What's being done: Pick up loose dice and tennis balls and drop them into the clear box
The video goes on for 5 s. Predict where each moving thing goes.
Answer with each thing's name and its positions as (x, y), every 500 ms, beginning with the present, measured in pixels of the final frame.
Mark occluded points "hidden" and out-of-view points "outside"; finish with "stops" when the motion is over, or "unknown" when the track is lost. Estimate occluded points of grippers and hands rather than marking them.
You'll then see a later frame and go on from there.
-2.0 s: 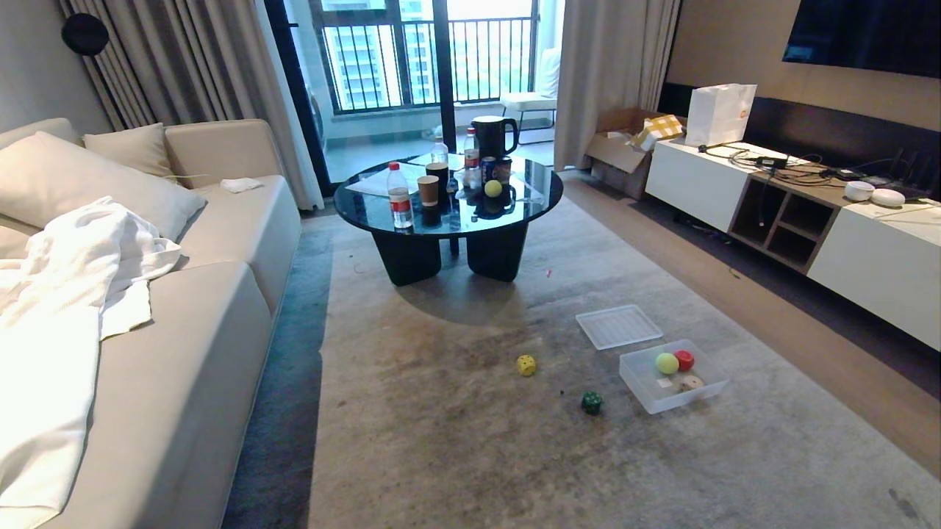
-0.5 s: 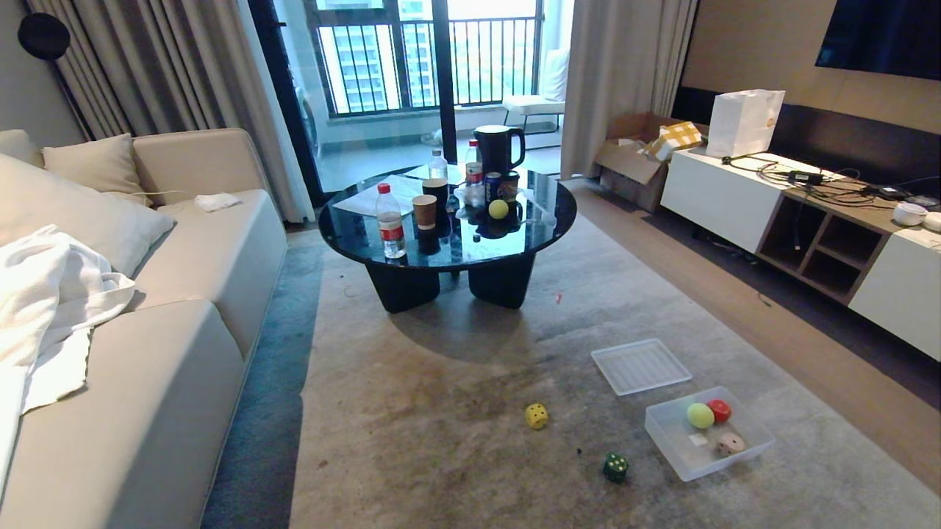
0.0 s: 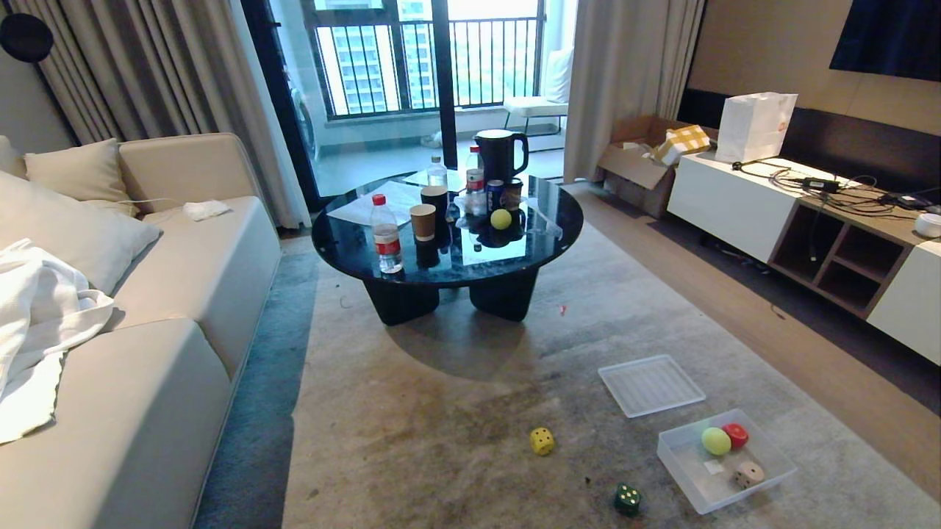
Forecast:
green die: (628, 500) (627, 489) (628, 470) (629, 448) (631, 429) (635, 410) (639, 392) (646, 375) (655, 359) (665, 345) (669, 340)
yellow die: (541, 441) (541, 430) (541, 410) (542, 388) (545, 367) (547, 347) (550, 326) (553, 306) (558, 286) (565, 267) (567, 261)

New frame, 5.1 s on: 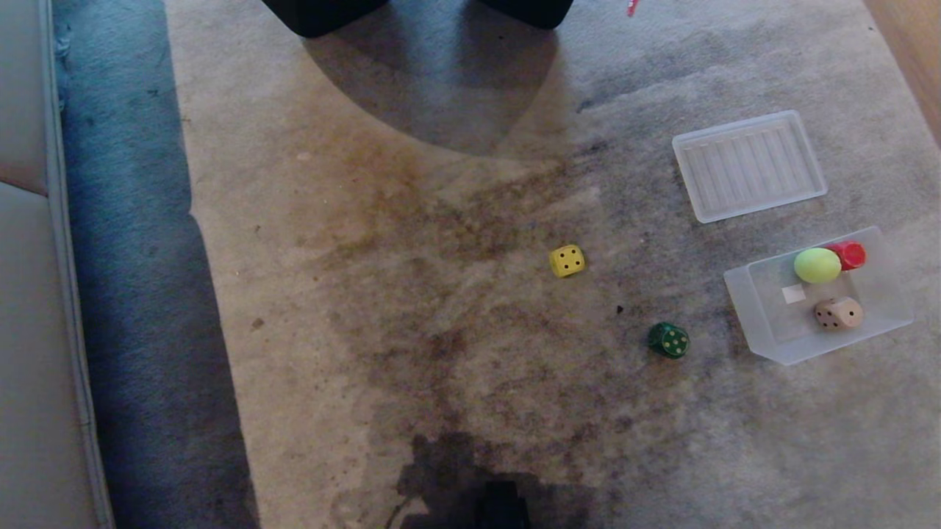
green die: (669, 339) (669, 339) (669, 339) (669, 339) (669, 339) (669, 339) (669, 339) (669, 339) (669, 339) (669, 339) (694, 336)
robot's right gripper: outside outside (791, 383) (721, 391) (709, 390) (700, 374) (686, 363) (680, 353) (681, 356) (681, 356) (708, 356)

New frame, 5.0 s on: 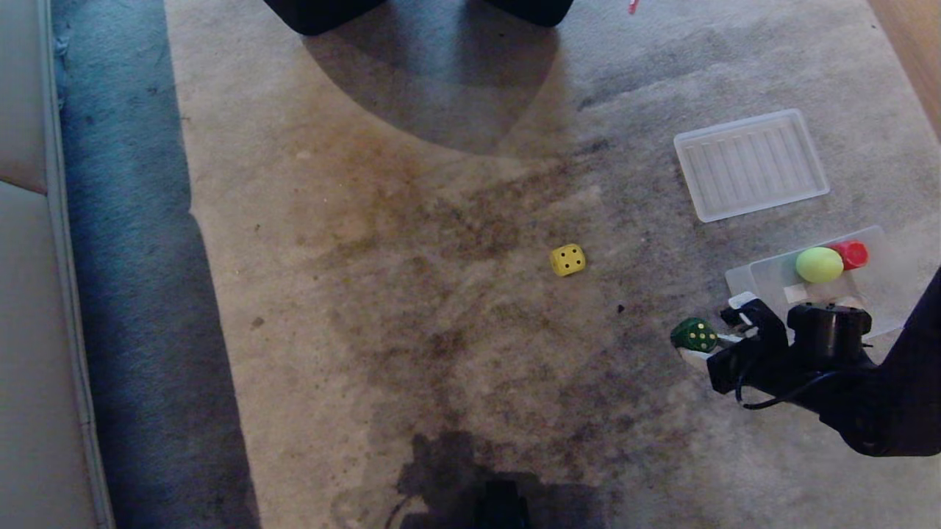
green die: (694, 336) (764, 303) (798, 293) (814, 292) (801, 304) (787, 316) stops
robot's right gripper: (708, 356) (773, 324) (830, 306) (821, 308) (824, 306) (817, 342) (826, 391) (929, 507) outside outside outside

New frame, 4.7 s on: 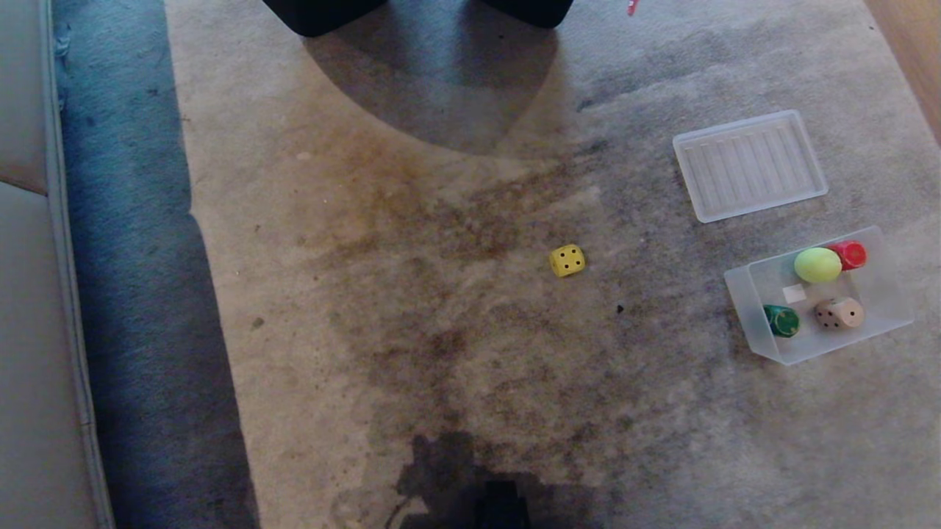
green die: (782, 320) (782, 320) (796, 331) (810, 343) (823, 355) (832, 364) (832, 364) (836, 390) (840, 414) stops
yellow die: (568, 260) (568, 260) (582, 263) (598, 266) (614, 270) (625, 273) (625, 273) (628, 298) (629, 322) stops
robot's right gripper: outside outside outside outside outside outside outside outside outside outside (934, 440)

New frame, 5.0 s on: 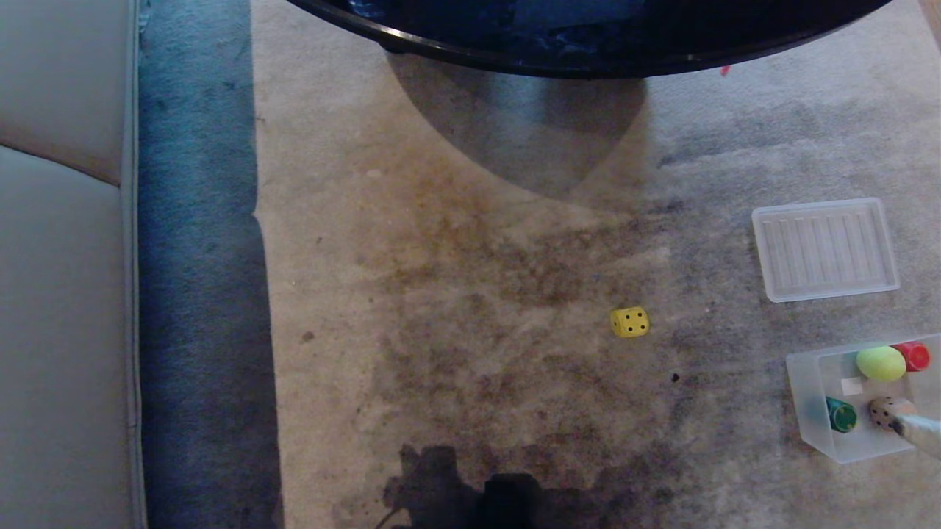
yellow die: (629, 322) (629, 322) (629, 322) (629, 322) (629, 322) (630, 322) (647, 325) (766, 353) (879, 417) (939, 528) hidden
robot's right gripper: (934, 440) (713, 342) (667, 360) (669, 362) (638, 341) (634, 331) (637, 331) (714, 309) (927, 450) outside outside

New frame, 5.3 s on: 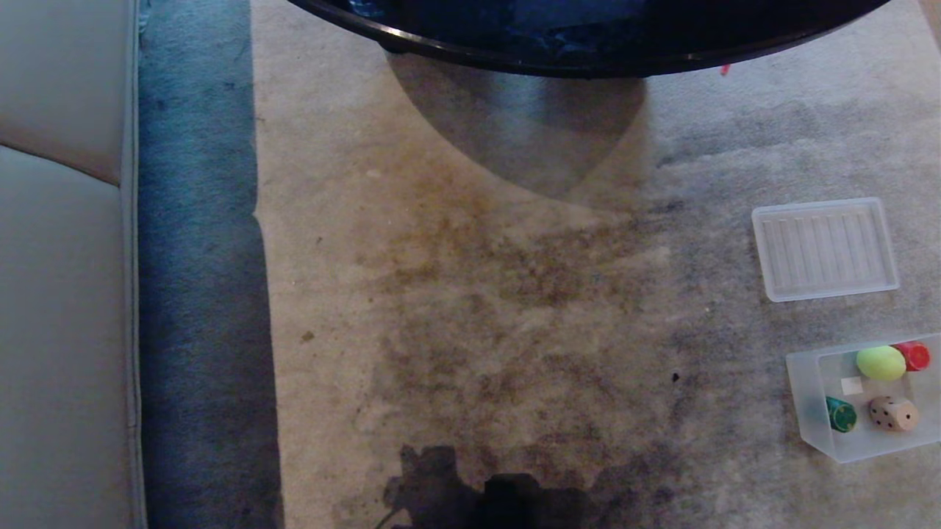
green die: (840, 414) (831, 406) (746, 337) (692, 305) (652, 289) (611, 272) (603, 269) stops
yellow die: hidden hidden hidden hidden hidden hidden hidden hidden (711, 247) (644, 233) (619, 229)
robot's right gripper: outside outside outside outside outside outside outside (876, 393) (711, 254) (648, 249) (665, 249)

